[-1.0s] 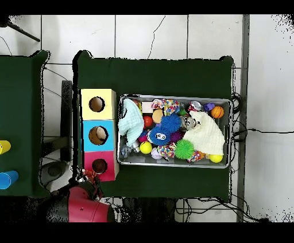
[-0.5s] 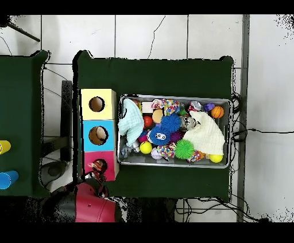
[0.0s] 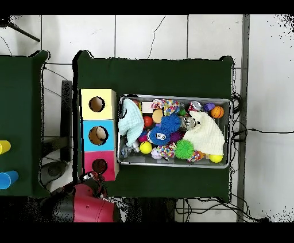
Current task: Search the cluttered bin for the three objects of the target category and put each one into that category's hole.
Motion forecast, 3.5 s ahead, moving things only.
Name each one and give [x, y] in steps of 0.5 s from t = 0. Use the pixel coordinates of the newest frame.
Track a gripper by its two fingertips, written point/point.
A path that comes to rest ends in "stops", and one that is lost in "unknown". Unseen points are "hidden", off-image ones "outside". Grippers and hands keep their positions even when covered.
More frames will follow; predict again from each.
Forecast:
gripper: [105, 176]/[105, 176] [103, 177]/[103, 177] [121, 171]/[121, 171] [149, 165]/[149, 165] [168, 160]/[168, 160] [180, 150]/[180, 150] [191, 139]/[191, 139] [182, 136]/[182, 136]

